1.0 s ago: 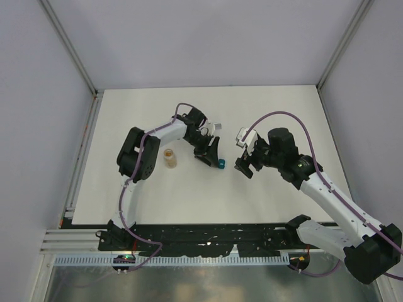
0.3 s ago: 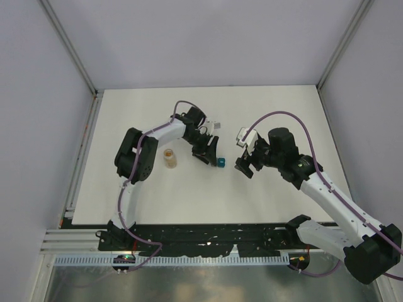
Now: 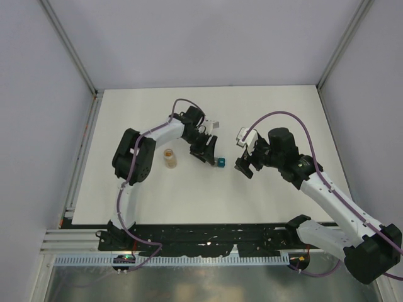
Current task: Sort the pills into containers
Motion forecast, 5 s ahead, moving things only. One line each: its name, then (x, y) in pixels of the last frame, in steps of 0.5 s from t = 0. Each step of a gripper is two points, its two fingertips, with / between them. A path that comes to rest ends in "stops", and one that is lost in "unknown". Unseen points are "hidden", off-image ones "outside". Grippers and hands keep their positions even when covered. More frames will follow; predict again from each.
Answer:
robot's left gripper: (206, 161)/(214, 163) (200, 151)/(210, 156) (193, 140)/(204, 149) (180, 133)/(195, 147) (155, 130)/(175, 146) (136, 134)/(160, 146) (116, 137)/(142, 143) (112, 141)/(137, 142) (112, 145)/(136, 144) (115, 146)/(139, 146) (122, 147)/(145, 149)
robot's right gripper: (236, 166)/(246, 148) (237, 165)/(248, 146) (239, 161)/(251, 143) (245, 154)/(260, 137) (257, 143)/(277, 131) (260, 140)/(282, 129) (263, 139)/(286, 129) (265, 138)/(289, 130) (268, 139)/(293, 131) (269, 143)/(293, 135) (269, 147)/(292, 139)

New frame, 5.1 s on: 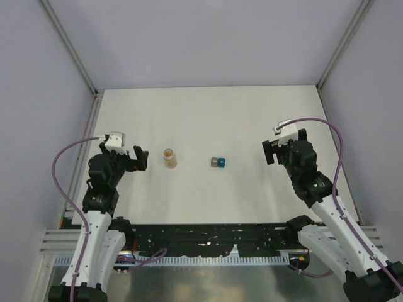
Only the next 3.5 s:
robot's left gripper: (125, 148)/(147, 151) (122, 146)/(145, 150) (115, 147)/(138, 149) stops

